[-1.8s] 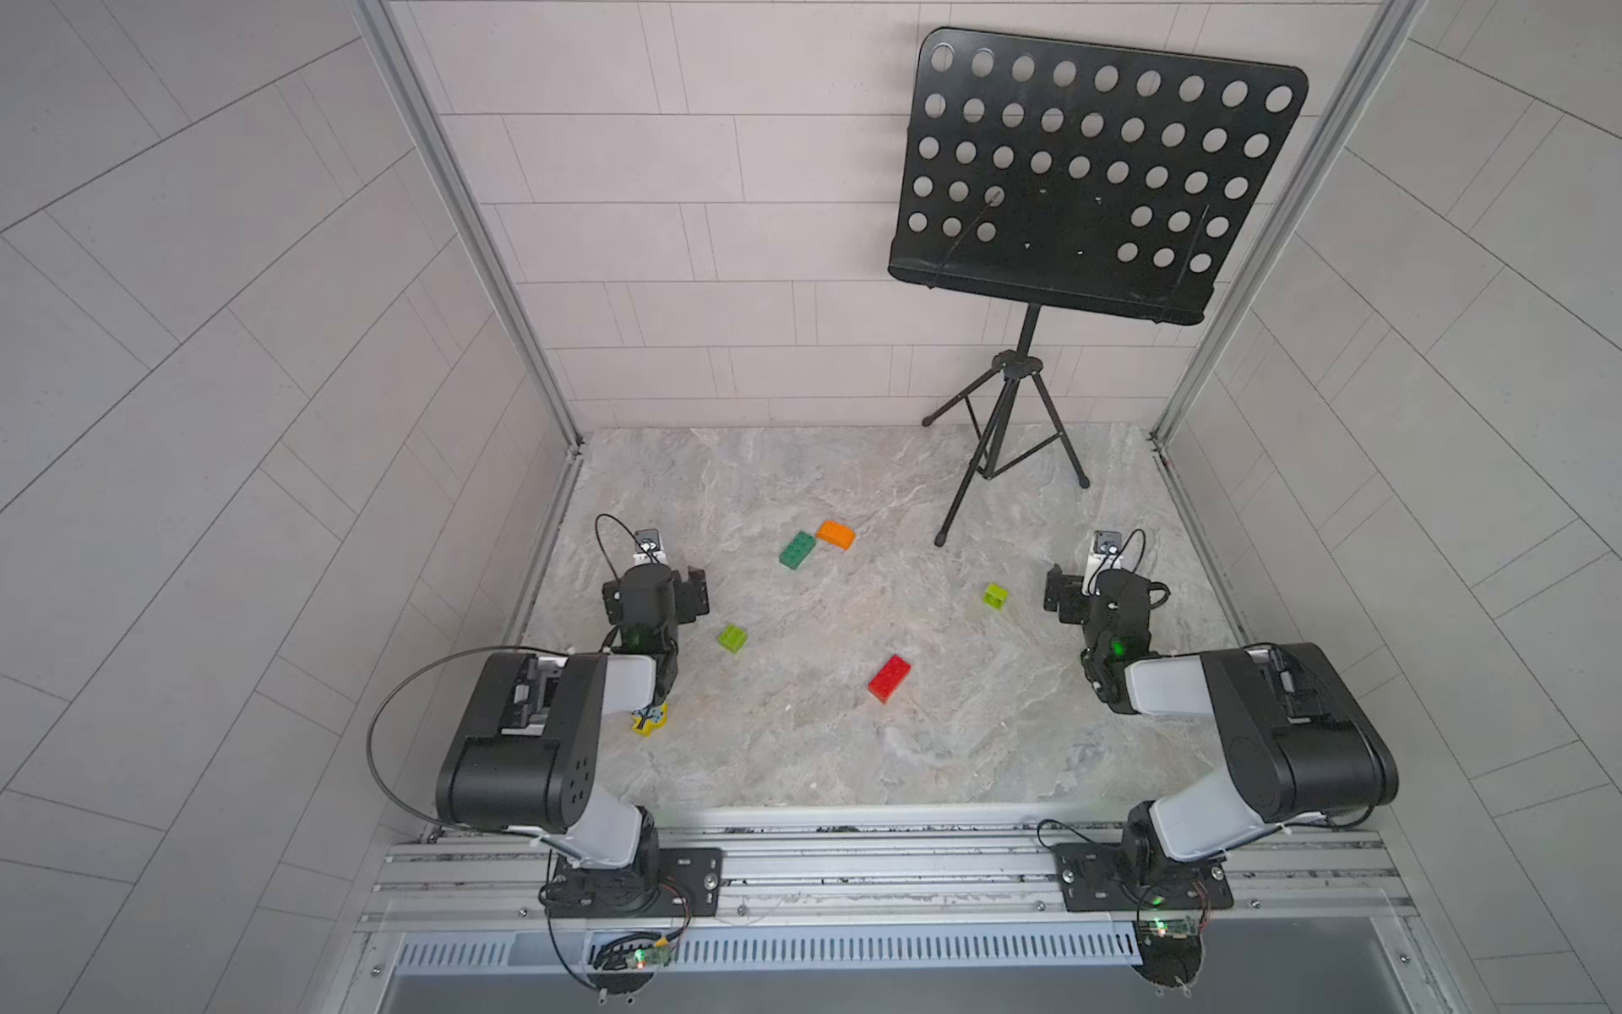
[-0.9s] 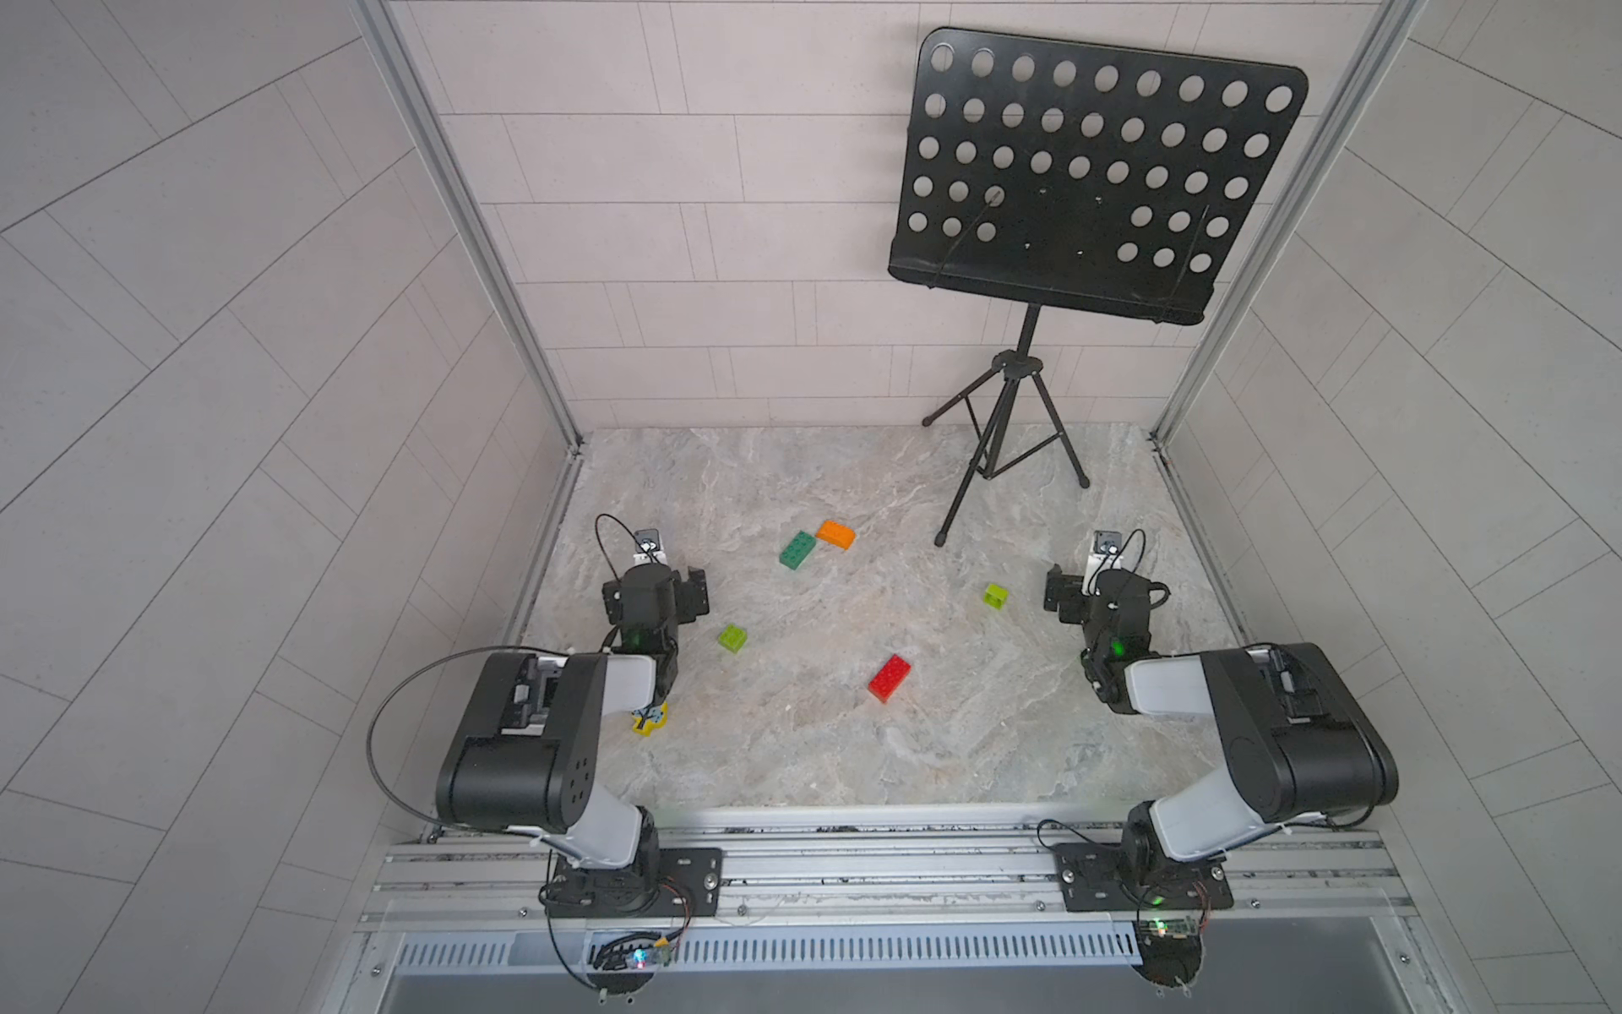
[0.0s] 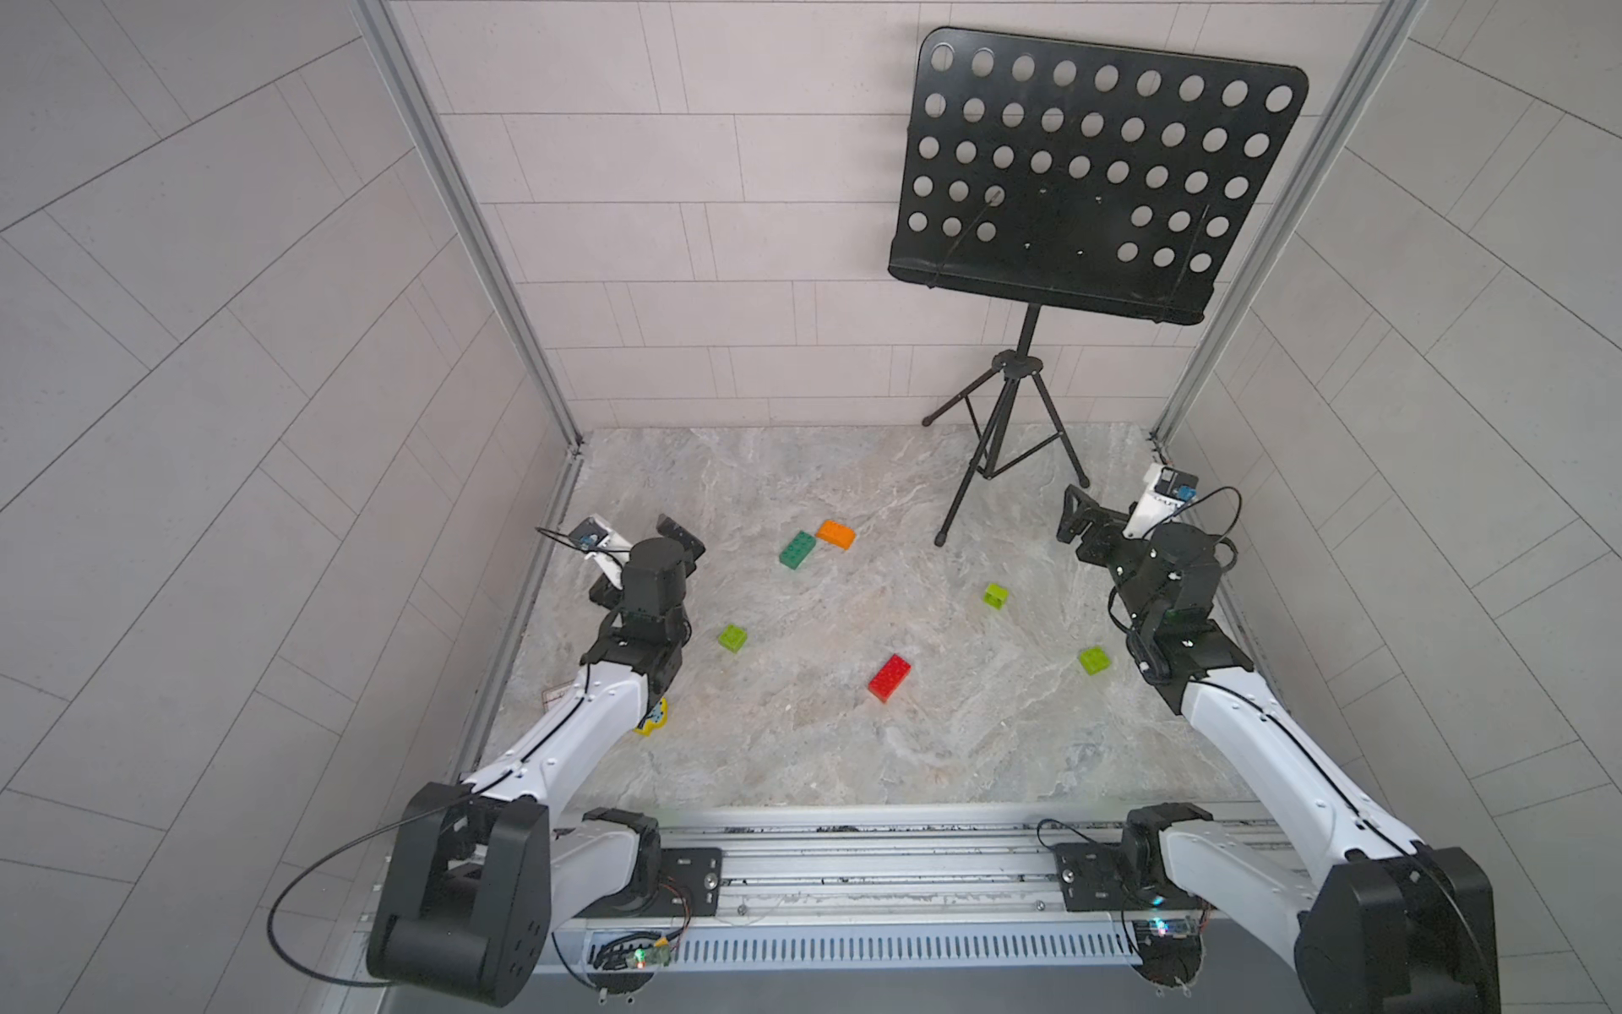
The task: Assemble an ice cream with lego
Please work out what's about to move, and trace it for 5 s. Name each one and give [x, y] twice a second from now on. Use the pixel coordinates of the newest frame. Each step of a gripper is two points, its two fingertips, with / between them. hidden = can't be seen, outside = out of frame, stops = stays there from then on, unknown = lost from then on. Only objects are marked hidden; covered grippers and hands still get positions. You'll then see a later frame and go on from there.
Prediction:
lime green lego brick: [732, 636] [732, 636] [732, 636] [735, 634] [741, 627] [745, 624] [745, 624] hidden [821, 662] stops
left gripper: [598, 586]/[669, 520] [630, 621]/[698, 560] [662, 656]/[728, 600] [687, 673]/[749, 620] [699, 663]/[758, 609] [712, 653]/[764, 604] [728, 643]/[768, 608] [769, 644]/[806, 629] [795, 657]/[845, 660] [786, 645]/[851, 649] [777, 632]/[850, 631]
right gripper: [1070, 492]/[1123, 515] [1021, 551]/[1051, 550] [972, 611]/[979, 585] [942, 646]/[934, 605] [939, 645]/[930, 604] [936, 646]/[926, 604] [935, 648]/[925, 606] [953, 638]/[944, 596] [986, 624]/[983, 581] [997, 606]/[1040, 607] [984, 590]/[1052, 617]

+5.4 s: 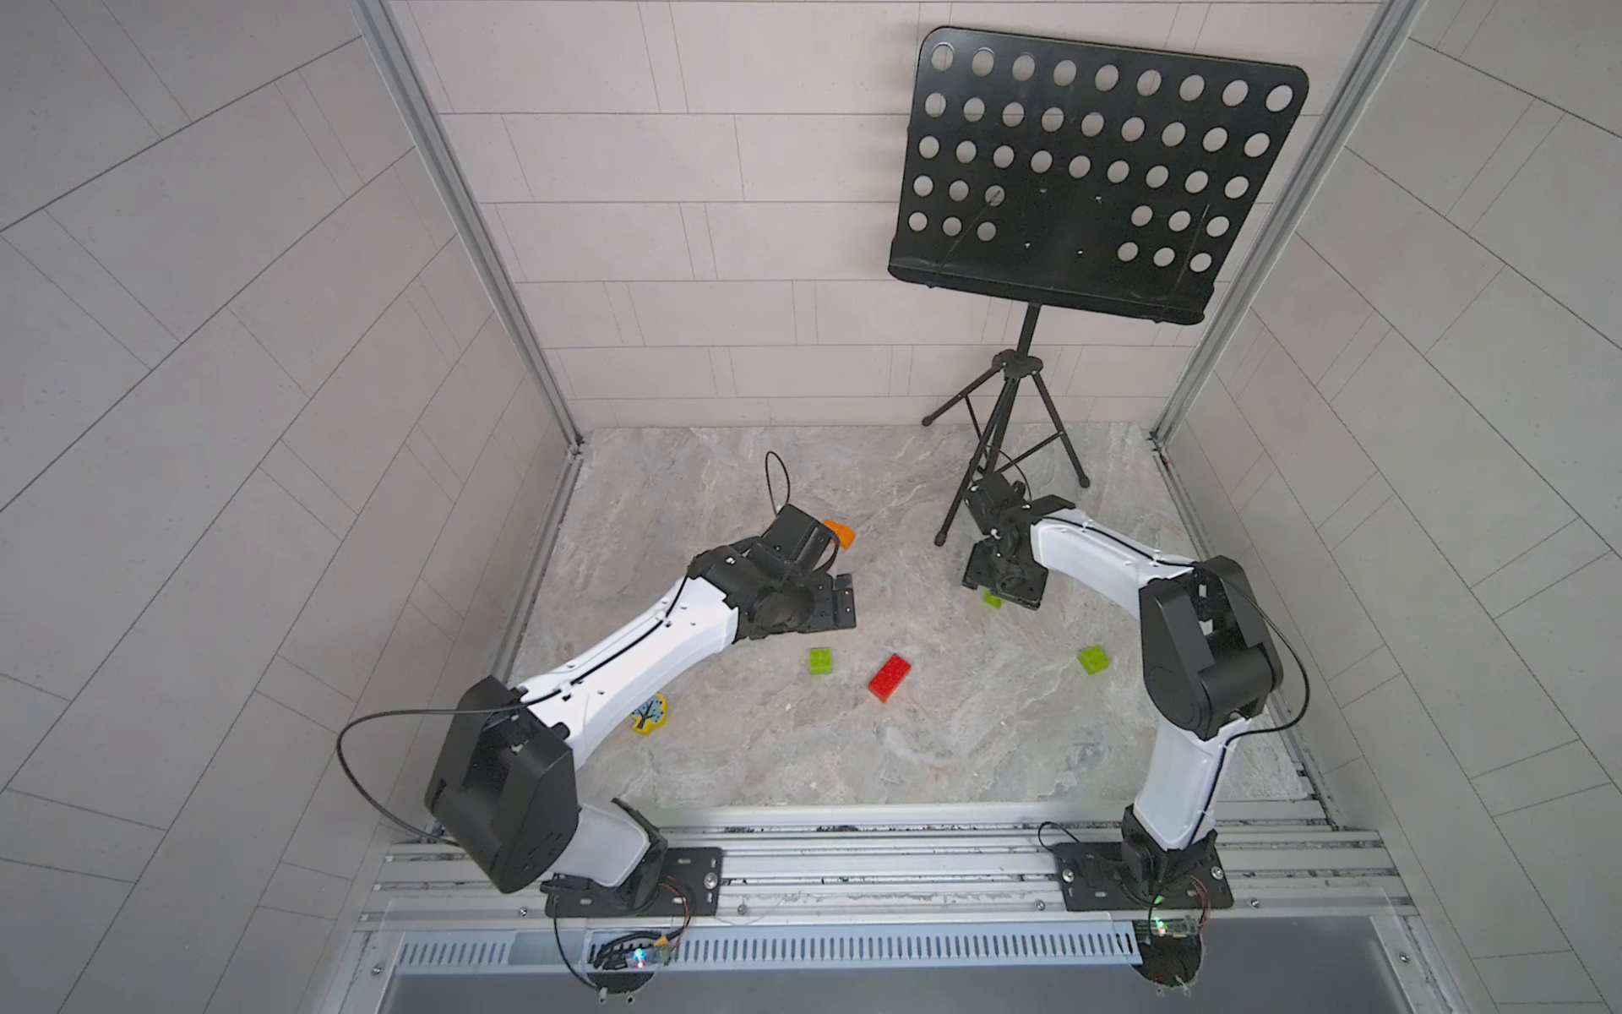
lime green lego brick: [993, 596] [991, 593] [964, 591] [922, 614] [882, 642] [880, 648] [878, 649] [842, 629] hidden hidden hidden
left gripper: [773, 629]/[849, 624] [773, 629]/[852, 624] [779, 636]/[852, 612] [806, 642]/[868, 612] [840, 648]/[887, 619] [858, 653]/[887, 633] [864, 654]/[885, 638] [828, 634]/[852, 619] [810, 645]/[838, 638] [804, 657]/[835, 657] [806, 660]/[836, 657]
right gripper: [968, 583]/[1031, 606] [973, 588]/[1011, 601] [962, 603]/[958, 587] [921, 630]/[918, 605] [877, 657]/[892, 632] [879, 661]/[892, 638] [878, 662]/[890, 635] [877, 651]/[890, 615] [938, 650]/[937, 604] [982, 651]/[972, 599] [978, 649]/[968, 601]

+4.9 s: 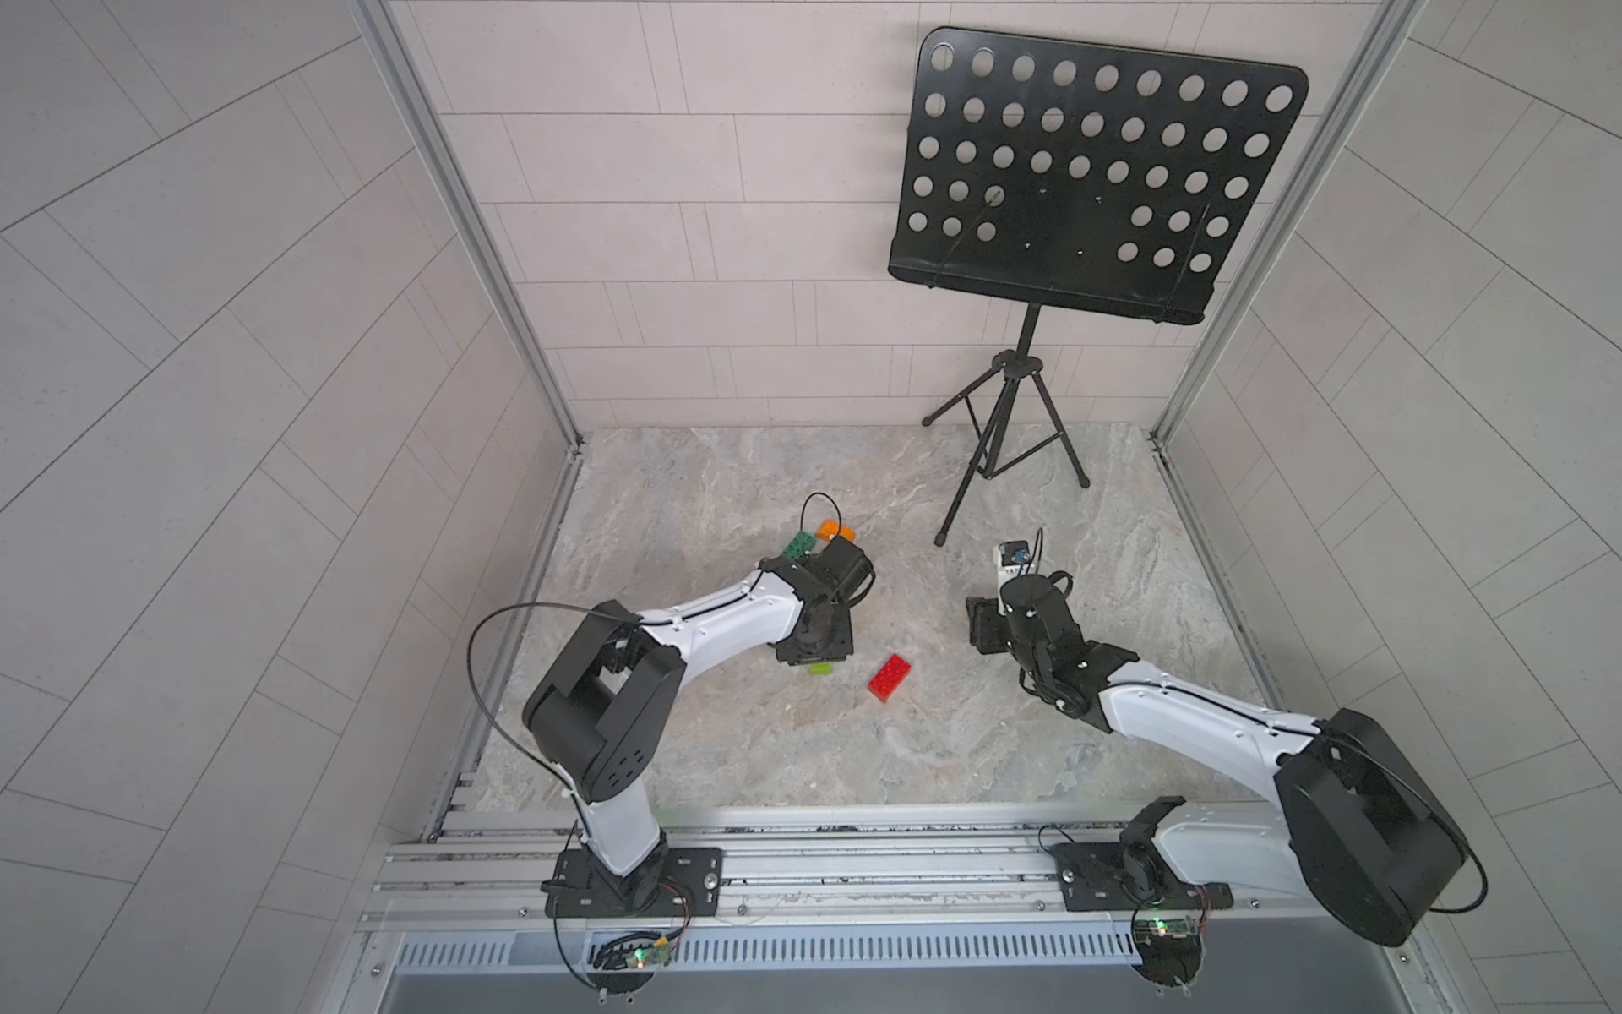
left gripper: [806, 659]/[836, 657] [806, 662]/[836, 660] [803, 667]/[837, 663] [792, 673]/[841, 667] [773, 672]/[841, 660] [759, 667]/[826, 648] [761, 679]/[827, 658] [762, 679]/[828, 655] [756, 676]/[829, 649] [743, 649]/[829, 633] [758, 654]/[834, 662]
right gripper: [978, 649]/[968, 601] [977, 649]/[967, 600] [977, 649]/[966, 599] [978, 649]/[968, 601] [978, 649]/[968, 601] [977, 649]/[967, 601] [976, 649]/[966, 601] [978, 649]/[968, 601] [988, 641]/[983, 594] [1026, 624]/[1042, 589] [1097, 631]/[1168, 687]

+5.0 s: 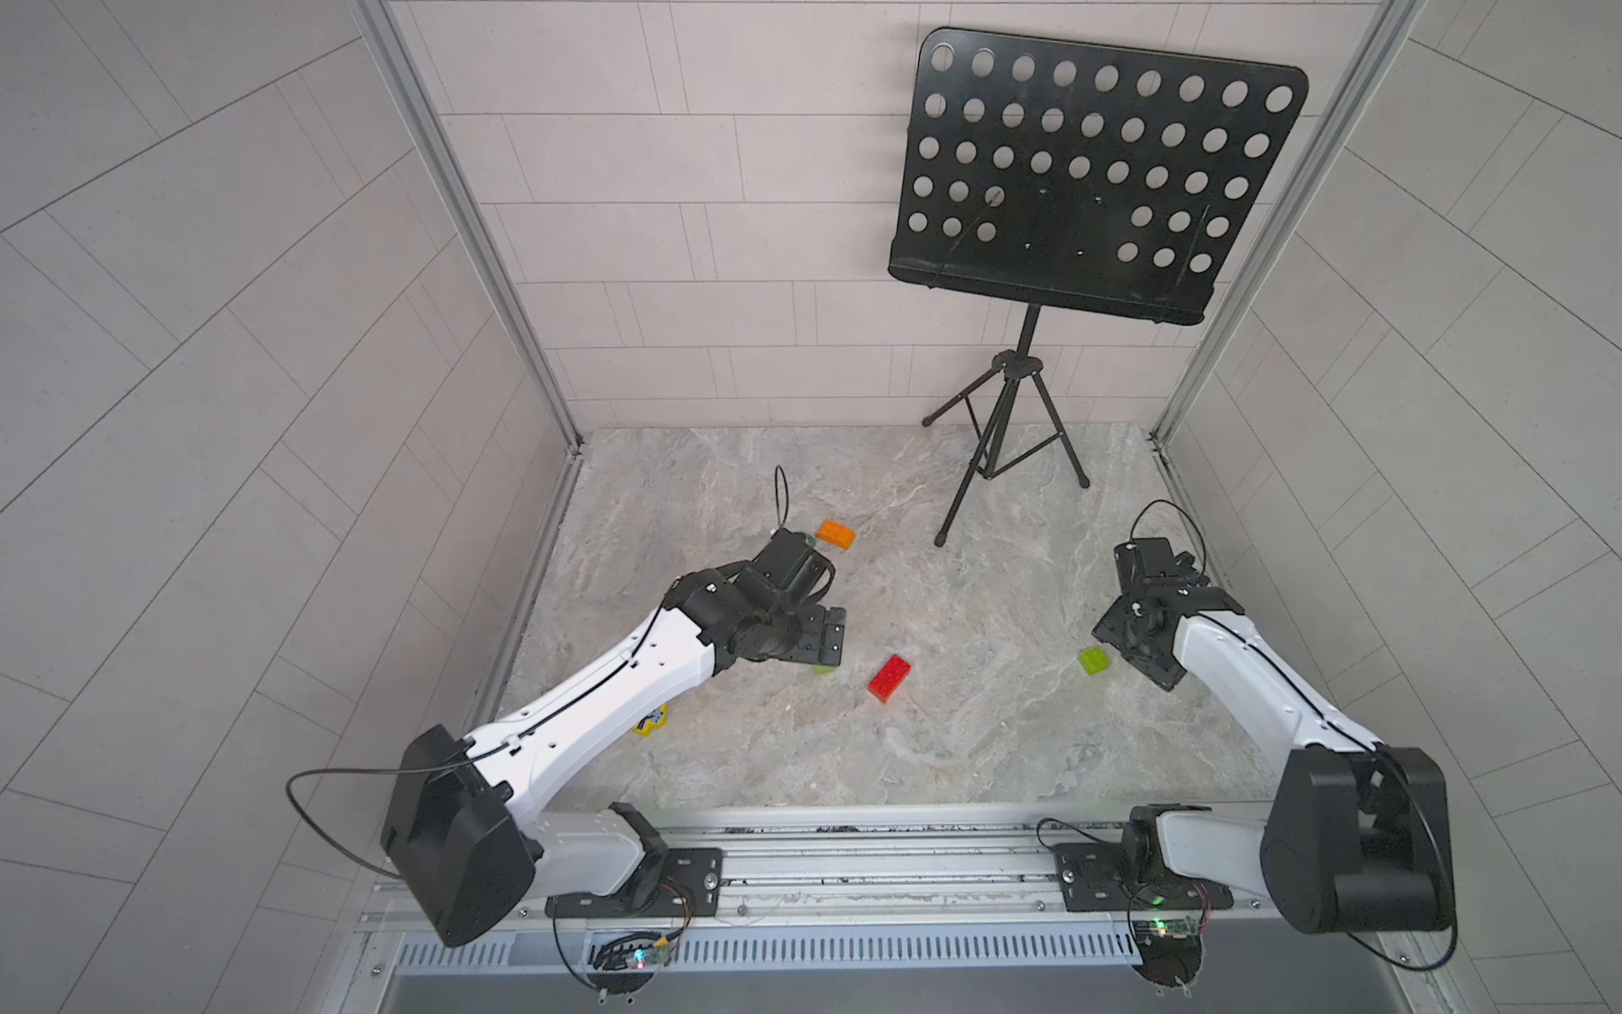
lime green lego brick: [1095, 659] [1095, 659] [1086, 657] [1082, 657] hidden hidden [917, 606] stops
left gripper: [758, 654]/[834, 662] [763, 659]/[841, 669] [768, 662]/[847, 672] [762, 659]/[843, 666] [733, 646]/[814, 640] [722, 639]/[801, 632] [738, 636]/[814, 635] [805, 619]/[873, 629] [885, 596]/[945, 615] stops
right gripper: [1097, 631]/[1168, 687] [1077, 629]/[1135, 682] [1069, 635]/[1111, 669] [1043, 634]/[1079, 659] [936, 606]/[973, 615] [898, 607]/[942, 607] [935, 615]/[974, 600] [1019, 626]/[1035, 590] [1046, 626]/[1068, 593] stops

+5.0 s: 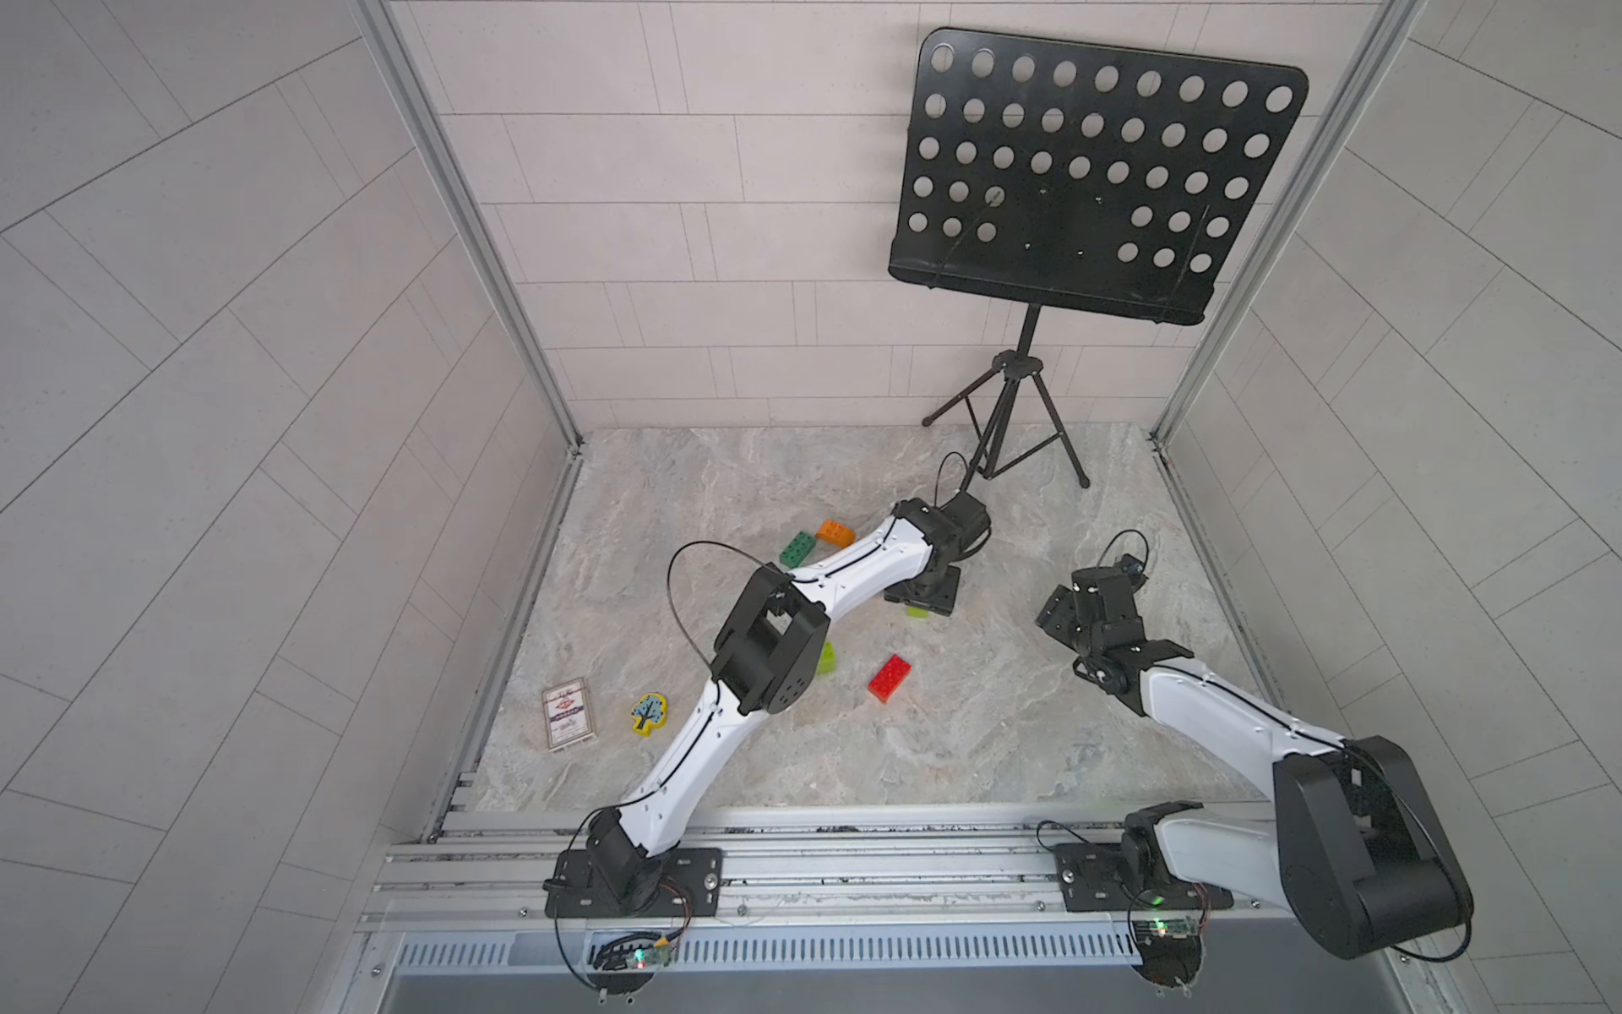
lime green lego brick: [917, 606] [917, 603] [892, 603] [803, 641] [808, 657] [813, 654] stops
left gripper: [897, 598]/[945, 611] [902, 603]/[935, 611] [877, 603]/[910, 608] [786, 644]/[816, 636] [791, 657]/[824, 646] [795, 654]/[828, 645] stops
right gripper: [1039, 624]/[1059, 588] [1042, 626]/[1062, 591] [1019, 624]/[1031, 586] [933, 629]/[917, 603] [859, 651]/[877, 626] [852, 653]/[870, 628] [845, 655]/[862, 630] stops

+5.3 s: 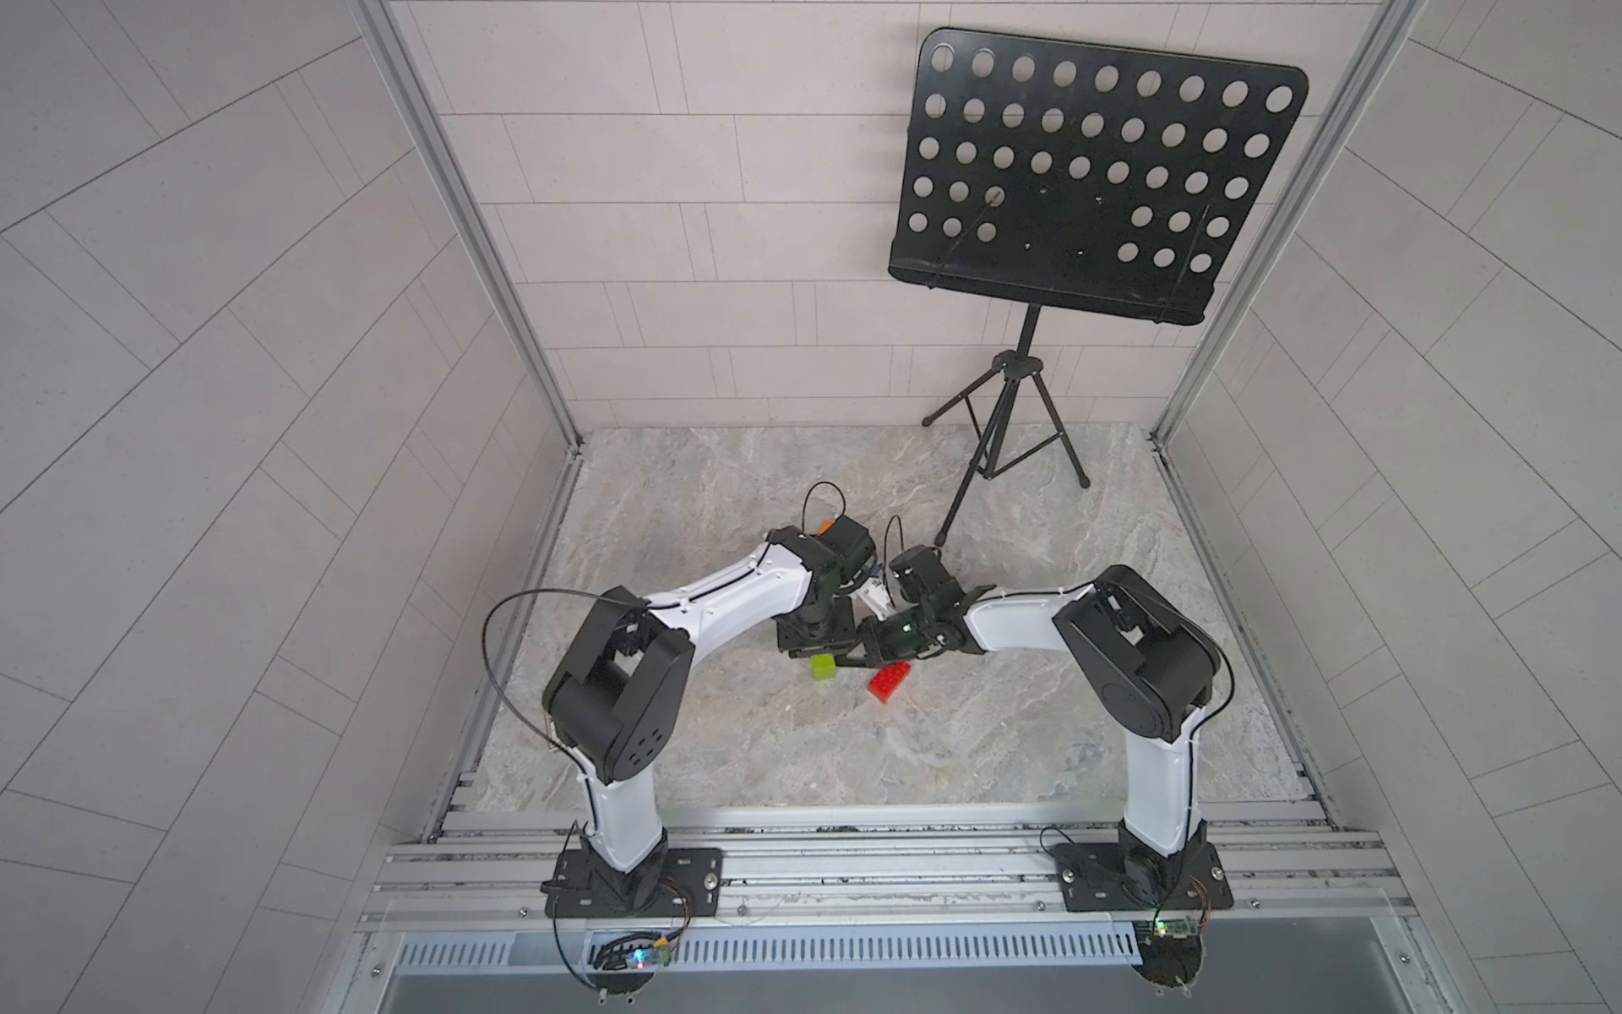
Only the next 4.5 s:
left gripper: [806, 654]/[839, 649] [802, 668]/[839, 663] [797, 674]/[841, 667] [778, 667]/[844, 657] [755, 651]/[824, 639] [758, 656]/[822, 645] stops

